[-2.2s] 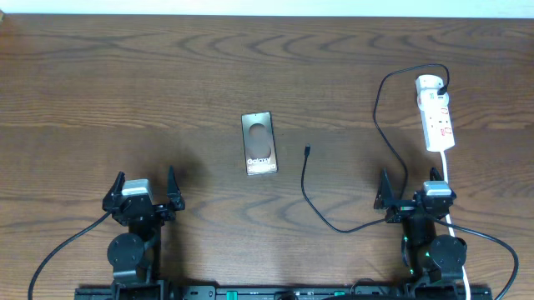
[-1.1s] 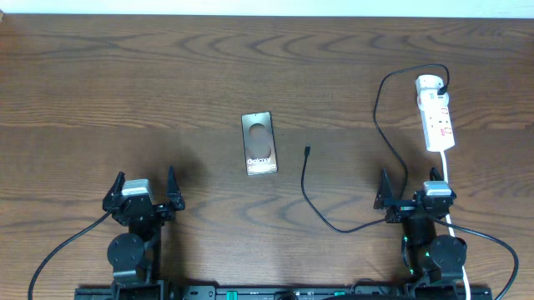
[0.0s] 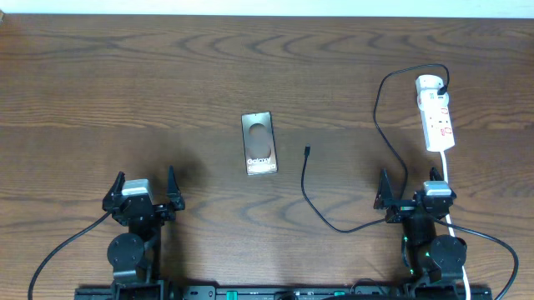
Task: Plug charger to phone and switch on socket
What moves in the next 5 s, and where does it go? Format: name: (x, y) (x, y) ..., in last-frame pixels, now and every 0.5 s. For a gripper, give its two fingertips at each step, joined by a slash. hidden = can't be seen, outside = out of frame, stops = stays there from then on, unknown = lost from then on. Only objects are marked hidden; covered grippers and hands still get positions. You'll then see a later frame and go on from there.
robot's left gripper: (126, 174)/(170, 169) (126, 174)/(170, 169) (126, 174)/(170, 169) (126, 174)/(170, 169) (126, 174)/(170, 169) (126, 174)/(170, 169) (125, 174)/(169, 169) (123, 174)/(167, 167) (120, 141)/(166, 137) (146, 112)/(188, 113) (194, 110)/(234, 114)
robot's right gripper: (383, 171)/(429, 170) (383, 171)/(429, 170) (383, 171)/(429, 170) (384, 171)/(429, 170) (386, 169)/(433, 169) (388, 168)/(434, 168) (388, 168)/(434, 168) (380, 168)/(426, 165) (384, 141)/(432, 136) (375, 126)/(421, 118) (360, 117)/(401, 108)

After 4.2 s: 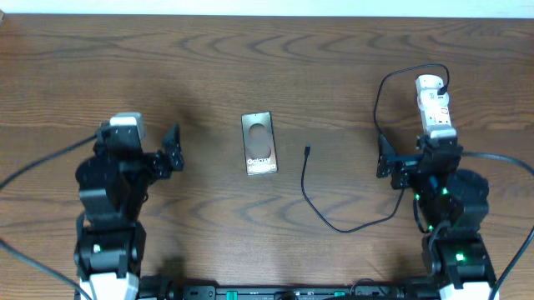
robot's left gripper: (128, 127)/(174, 126) (165, 107)/(206, 109) (201, 117)/(239, 121) (216, 122)/(252, 125) (232, 130)/(268, 131) (240, 140)/(274, 143) (242, 140)/(276, 140) (240, 139)/(274, 138) (237, 143)/(271, 146) stops
robot's right gripper: (381, 137)/(428, 131) (368, 121)/(412, 113) (358, 119)/(398, 109) stops

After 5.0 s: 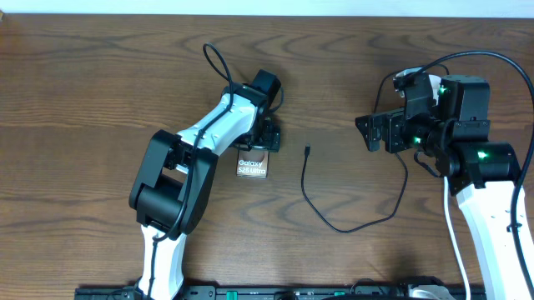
Galaxy smartphone: (255, 147) (254, 145) (254, 142) (254, 142) (254, 142) (254, 142) (254, 144) (252, 147) (251, 151) (250, 152) (244, 151)
robot's left gripper: (236, 143)/(270, 147) (241, 142)/(269, 145) (241, 136)/(271, 140) (240, 132)/(274, 137) (241, 131)/(274, 137) (244, 131)/(271, 137) (242, 139)/(267, 144) (235, 147)/(268, 154) (236, 150)/(266, 157) (238, 150)/(264, 156) (233, 151)/(260, 152)

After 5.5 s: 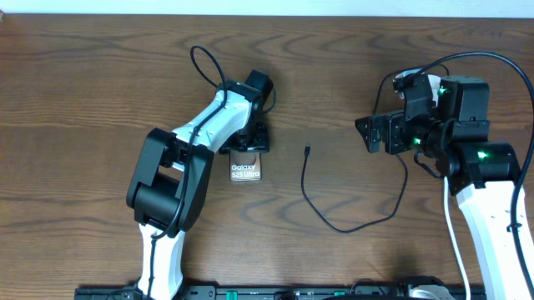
Galaxy smartphone: (244, 151) (243, 150) (241, 149) (241, 145) (242, 135) (248, 129) (257, 126) (265, 123) (272, 120) stops
robot's left gripper: (232, 152)/(259, 151) (232, 152)/(258, 151) (228, 149)/(255, 148) (228, 149)/(254, 148) (228, 135)/(255, 127) (241, 138)/(261, 118) (257, 133)/(272, 108) (263, 133)/(275, 106) (270, 133)/(281, 106) (271, 133)/(282, 105) (277, 124)/(282, 111)
robot's right gripper: (358, 122)/(397, 113) (358, 122)/(397, 113) (358, 123)/(397, 113) (358, 123)/(397, 113) (357, 113)/(396, 112) (335, 110)/(364, 116) (300, 112)/(326, 116) (288, 116)/(311, 121) (281, 119)/(301, 124) (269, 119)/(285, 122) (276, 121)/(277, 121)

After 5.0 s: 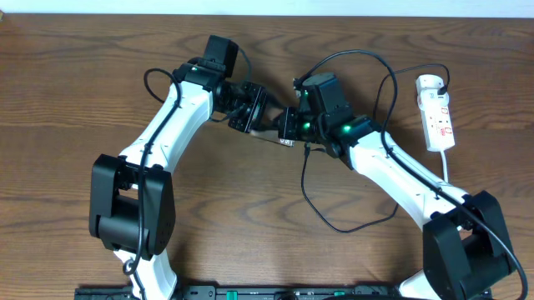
Galaxy smartphone: (273, 122) (290, 123) (323, 97) (331, 92) (324, 76) (318, 57) (308, 44) (294, 47) (286, 54) (284, 56) (277, 51)
robot's left gripper: (277, 124)/(282, 111) (278, 120)/(280, 116) (272, 122)/(285, 110) (272, 117)/(288, 104) (269, 106)/(288, 88) (263, 69)/(275, 42) (271, 59)/(278, 28) (275, 58)/(283, 27) (276, 50)/(283, 22) (275, 48)/(279, 24) (272, 42)/(275, 16)
robot's right gripper: (276, 121)/(277, 121) (290, 112)/(290, 112) (332, 85)/(332, 85) (342, 81)/(343, 82) (337, 60)/(338, 60) (332, 47)/(332, 47) (325, 36)/(325, 36) (307, 41)/(307, 41) (297, 48)/(297, 49) (295, 52)/(295, 52) (290, 50)/(290, 50)

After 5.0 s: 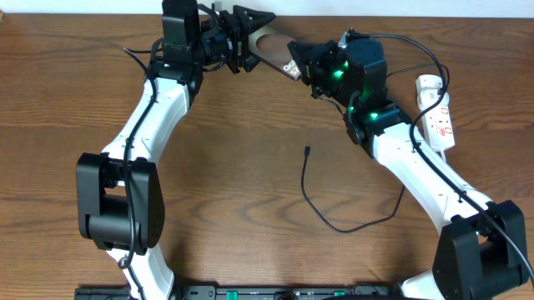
Galaxy smartphone: (277, 51) (275, 49) (272, 45) (270, 42) (270, 39) (270, 38) (272, 36) (272, 34) (273, 34) stops
robot's left gripper: (272, 42)/(275, 16) (275, 44)/(277, 18) (278, 47)/(281, 22) (278, 38)/(278, 30) (277, 33)/(277, 31) (275, 28)/(275, 27) (274, 26)/(274, 24) (274, 31)/(275, 22) (273, 26)/(273, 23) stops
robot's right gripper: (290, 50)/(290, 50) (289, 46)/(289, 47) (285, 45)/(286, 45) (285, 40)/(285, 40) (286, 40)/(286, 42) (279, 43)/(283, 52) (279, 44)/(279, 46) (275, 47)/(276, 48) (274, 46)/(274, 47) (265, 51)/(270, 59) (276, 46)/(284, 54)

